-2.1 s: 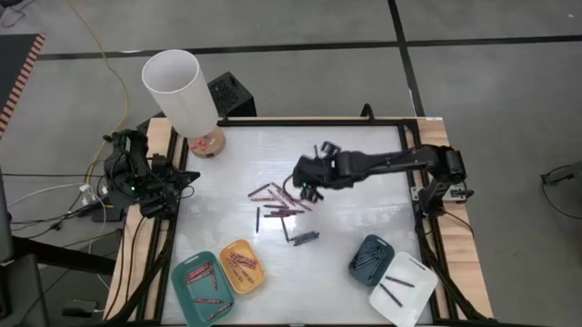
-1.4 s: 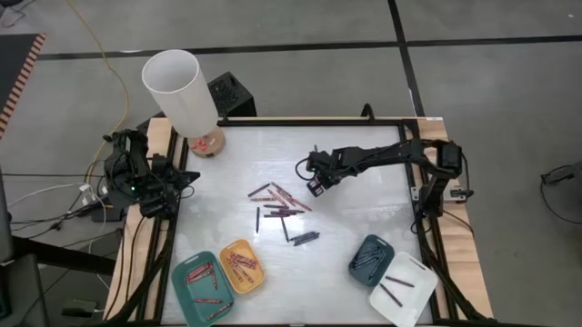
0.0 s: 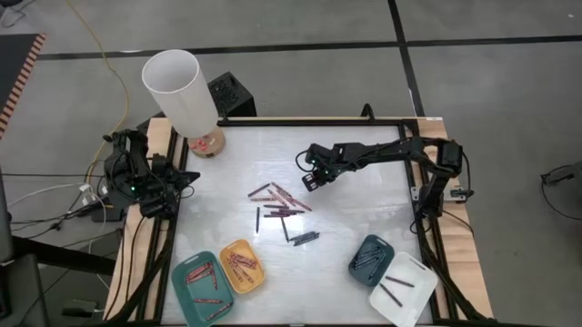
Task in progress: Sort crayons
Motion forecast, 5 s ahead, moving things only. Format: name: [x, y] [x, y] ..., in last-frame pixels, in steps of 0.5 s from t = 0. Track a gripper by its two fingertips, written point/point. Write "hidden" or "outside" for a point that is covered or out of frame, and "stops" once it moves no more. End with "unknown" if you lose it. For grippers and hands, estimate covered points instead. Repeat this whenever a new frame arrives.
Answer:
robot's right gripper: [315, 180]/[319, 179] [318, 182]/[323, 179] [315, 176]/[326, 173] [316, 174]/[327, 172] [316, 175]/[328, 173] [316, 180]/[327, 177] [319, 181]/[329, 178] [330, 185]/[340, 181] [332, 182]/[336, 180] [333, 183]/[333, 182] [327, 192]/[327, 192]

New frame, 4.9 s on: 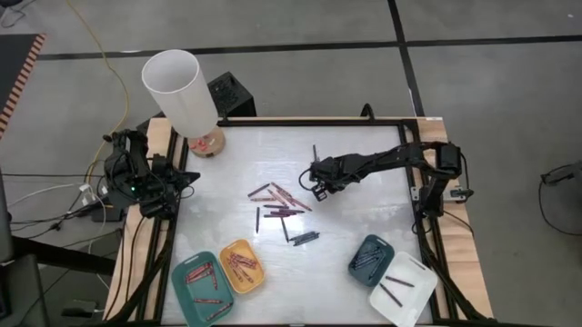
red crayon: hidden hidden [217, 253] [199, 271] [199, 276] [198, 279] [198, 282] [204, 285] [205, 291] [206, 297] [206, 302]
robot's right gripper: [331, 189]/[331, 189] [287, 204]/[287, 204] [239, 239]/[239, 239] [208, 268]/[208, 268] [209, 278]/[209, 278] [205, 280]/[205, 280] [207, 283]/[207, 283] [208, 282]/[206, 278] [218, 243]/[217, 237] [304, 161]/[307, 156] [318, 149]/[322, 146]

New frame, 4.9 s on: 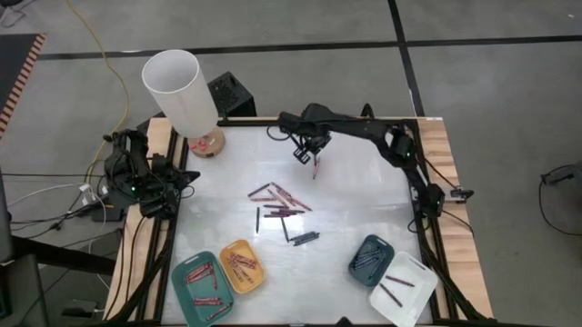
orange crayon: [316, 168] [316, 168] [316, 168] [322, 170] [328, 171] [334, 173] hidden [336, 174] stops
purple crayon: [315, 155] [315, 155] [315, 155] [317, 156] [310, 157] [295, 158] hidden hidden hidden hidden hidden
robot's right gripper: [319, 149]/[323, 146] [312, 151]/[320, 145] [309, 153]/[319, 146] [313, 160]/[322, 154] [313, 160]/[314, 159] [297, 154]/[298, 154] [282, 183]/[282, 183] [320, 236]/[320, 236] [390, 262]/[390, 262] [408, 281]/[408, 281] [405, 279]/[405, 279]

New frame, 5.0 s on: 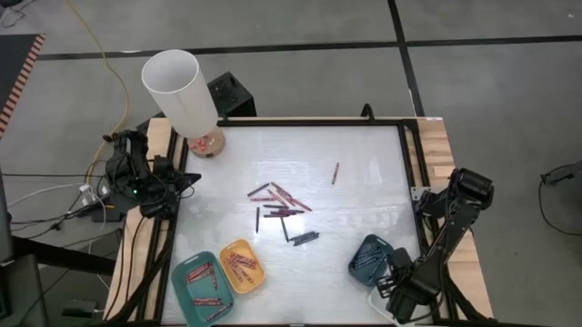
blue crayon: [285, 230] [285, 230] [285, 230] hidden hidden hidden hidden hidden hidden hidden [317, 225]
blue crayon: [303, 236] [303, 236] [303, 236] hidden hidden hidden hidden hidden hidden hidden [320, 259]
blue crayon: [306, 241] [306, 241] [306, 241] [306, 241] [306, 241] [306, 241] [306, 241] hidden hidden [315, 258] [321, 267]
robot's right gripper: [405, 279]/[405, 279] [402, 278]/[404, 277] [394, 283]/[399, 280] [340, 242]/[344, 237] [294, 221]/[296, 217] [284, 227]/[287, 223] [282, 227]/[285, 224] [285, 229]/[286, 227] [286, 229]/[286, 229] [315, 231]/[316, 231] [360, 249]/[360, 249]

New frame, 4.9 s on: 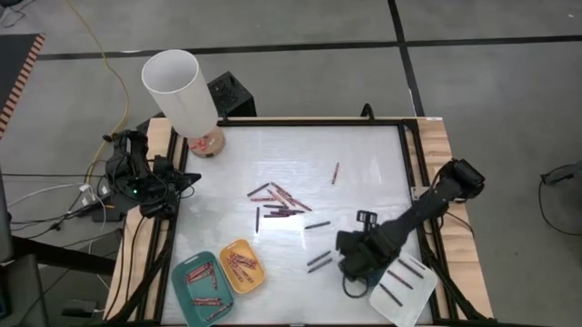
robot's right gripper: [355, 243]/[355, 243] [362, 262]/[362, 262] [370, 264]/[370, 263] [370, 268]/[370, 262] [344, 271]/[343, 264] [329, 273]/[328, 266] [330, 277]/[327, 264] [328, 280]/[325, 268] [327, 276]/[325, 268] [328, 272]/[327, 270] [326, 270]/[326, 270]

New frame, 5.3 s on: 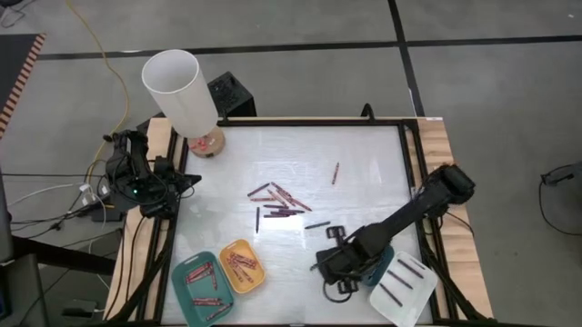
robot's right gripper: [332, 265]/[332, 265] [378, 248]/[378, 248] [380, 260]/[380, 260] [378, 266]/[378, 266] [380, 263]/[380, 263] [379, 264]/[378, 263] [379, 264]/[377, 260] [363, 260]/[360, 256] [327, 263]/[326, 258] [325, 267]/[322, 259] [325, 271]/[320, 259]

